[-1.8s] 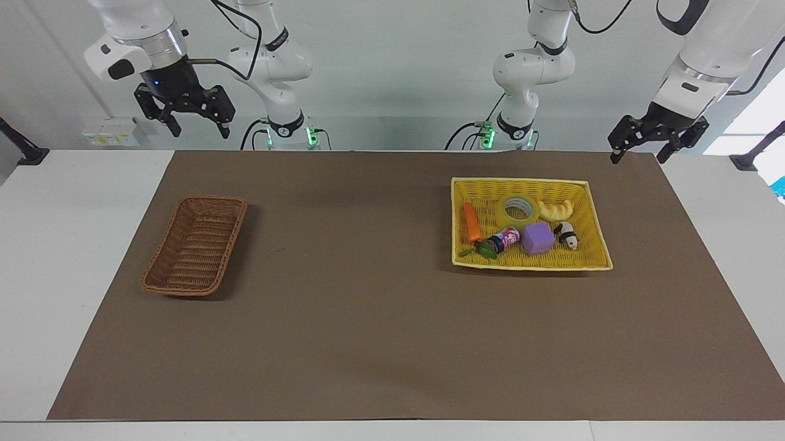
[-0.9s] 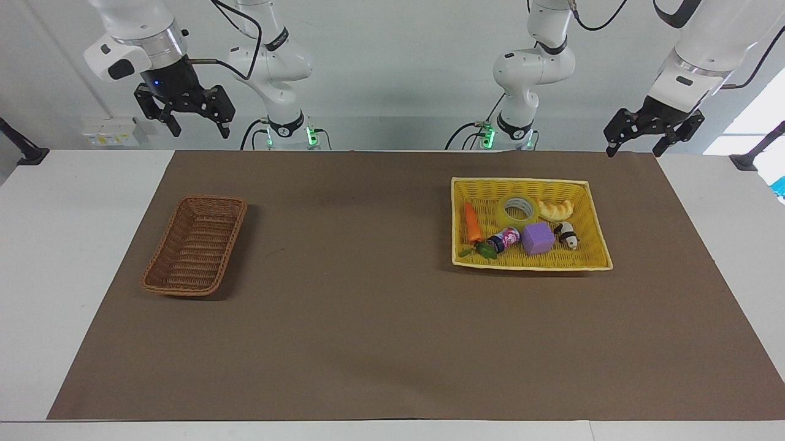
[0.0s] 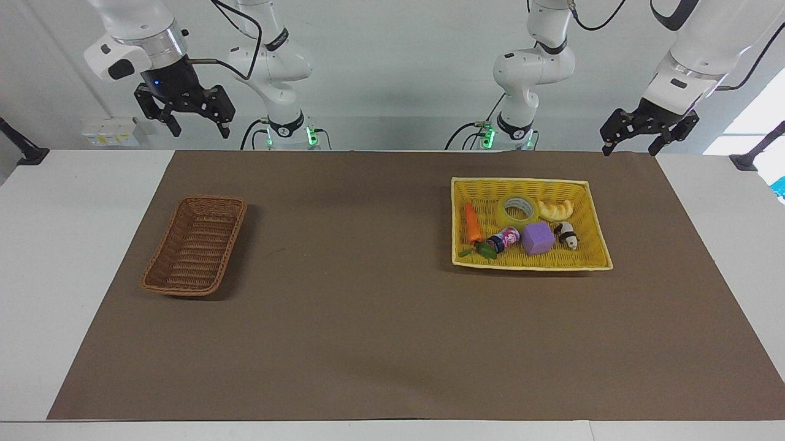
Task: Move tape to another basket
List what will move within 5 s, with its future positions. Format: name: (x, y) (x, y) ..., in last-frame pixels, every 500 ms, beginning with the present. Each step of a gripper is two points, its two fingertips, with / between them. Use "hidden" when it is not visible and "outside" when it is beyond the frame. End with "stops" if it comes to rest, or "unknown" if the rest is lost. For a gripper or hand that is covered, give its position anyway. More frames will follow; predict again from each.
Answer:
robot's left gripper: (606, 152)/(648, 152) (602, 150)/(643, 149) (594, 154)/(634, 153) (576, 164)/(614, 164) (569, 166)/(605, 166) (558, 173)/(593, 173) (543, 183)/(576, 184) (530, 195)/(561, 195) (513, 208)/(542, 206) (520, 215)/(530, 214) (522, 214)/(528, 213)

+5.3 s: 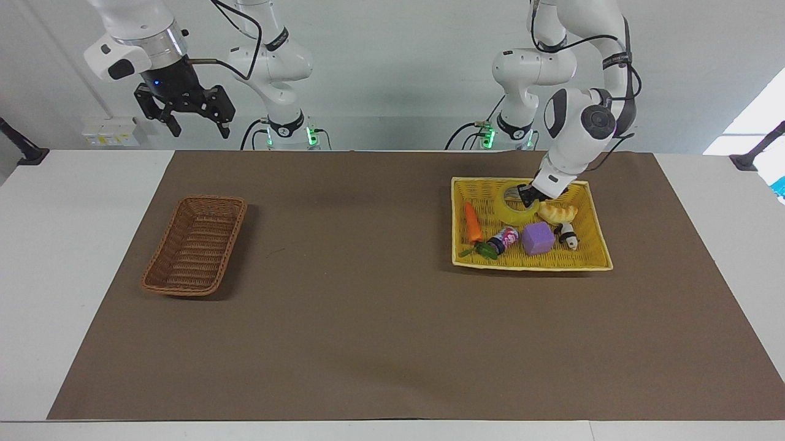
yellow tape roll: (514, 203) (520, 191) (518, 183) (508, 175) (476, 158) (415, 132) (394, 126) (375, 123) (369, 127) (365, 130) (360, 133)
robot's left gripper: (525, 206)/(532, 205) (536, 189)/(544, 188) (547, 178)/(555, 178) (512, 174)/(520, 173) (471, 151)/(478, 151) (425, 136)/(432, 137) (392, 128)/(399, 131) (383, 131)/(390, 134) (378, 137)/(385, 139) (376, 137)/(383, 139) (371, 134)/(383, 138)
robot's right gripper: (180, 133)/(225, 135) (180, 133)/(225, 135) (180, 133)/(226, 134) (198, 133)/(242, 131) (260, 159)/(298, 148) (319, 159)/(348, 146) (353, 153)/(375, 138) (360, 139)/(379, 120) (357, 138)/(376, 117) (358, 134)/(368, 121) (360, 133)/(368, 123)

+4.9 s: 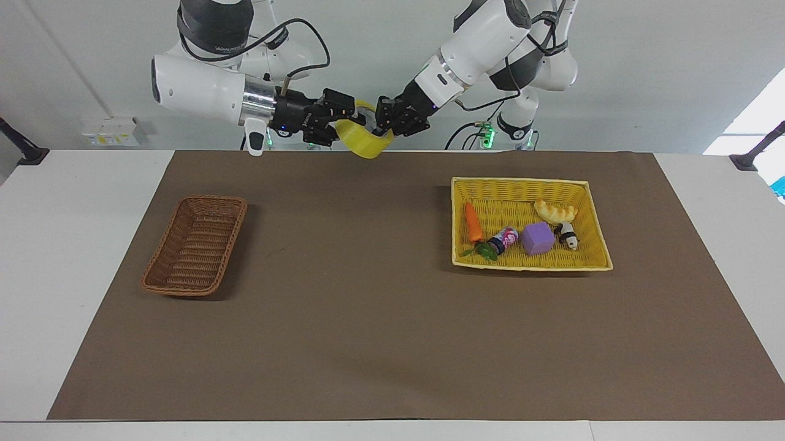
yellow tape roll: (364, 130) (342, 147) (336, 146) (244, 184) (192, 224) (187, 239) (193, 246) (197, 247) stops
robot's left gripper: (373, 135)/(380, 138) (375, 119)/(404, 130) (443, 130)/(472, 133) (515, 152)/(548, 151) (592, 153)/(630, 152) (605, 154)/(647, 152) stops
robot's right gripper: (360, 132)/(369, 121) (358, 134)/(362, 130) (331, 151)/(335, 147) (261, 180)/(267, 179) (210, 220)/(219, 217) (201, 239)/(208, 234) (209, 240)/(216, 235) (213, 240)/(220, 235) (202, 246)/(226, 228) (188, 236)/(225, 222) (220, 212)/(259, 212)

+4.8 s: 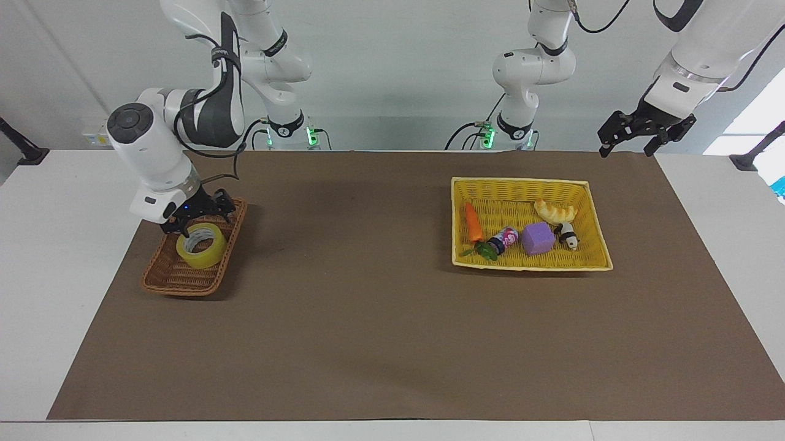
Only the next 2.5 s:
robot's right gripper: (213, 222)/(252, 218) (207, 179)/(249, 182) (177, 139)/(222, 143) (182, 133)/(226, 136) stops

